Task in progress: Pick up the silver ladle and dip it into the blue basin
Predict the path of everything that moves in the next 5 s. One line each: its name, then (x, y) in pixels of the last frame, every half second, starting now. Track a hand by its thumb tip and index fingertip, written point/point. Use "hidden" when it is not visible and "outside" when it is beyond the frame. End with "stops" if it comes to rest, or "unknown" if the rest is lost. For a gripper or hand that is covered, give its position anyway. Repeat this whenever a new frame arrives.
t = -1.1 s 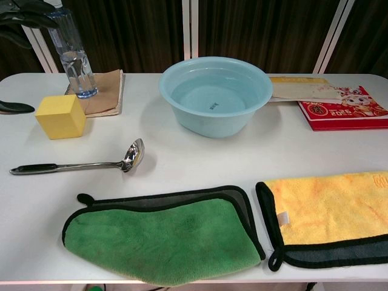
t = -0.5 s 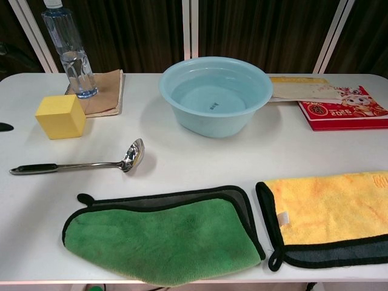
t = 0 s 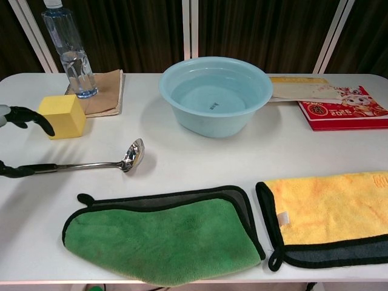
silver ladle with black handle: (85, 164) (85, 164) (85, 164) (85, 167) (84, 172) (84, 173) (87, 165) (89, 153) (89, 140) (90, 128) (106, 96)
left robot hand: (34, 172)/(53, 135) (54, 178)/(69, 150) (61, 174)/(71, 157) (62, 170)/(68, 163) (62, 171)/(66, 167) (61, 172)/(66, 167) (60, 160)/(65, 155) (58, 147)/(63, 141) (56, 138)/(61, 132) (56, 128)/(61, 123) (69, 95)/(75, 89)

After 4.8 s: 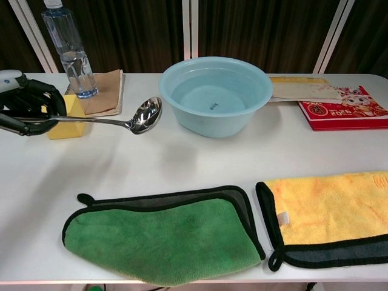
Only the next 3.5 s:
silver ladle with black handle: (92, 120) (126, 71) (158, 65) (169, 67) (171, 80) (172, 82) (171, 71) (185, 44)
left robot hand: (57, 121)/(62, 116) (90, 67)/(95, 61) (131, 57)/(136, 51) (147, 55)/(151, 49) (152, 67)/(156, 62) (153, 71)/(158, 66) (153, 59)/(157, 55) (161, 27)/(166, 22)

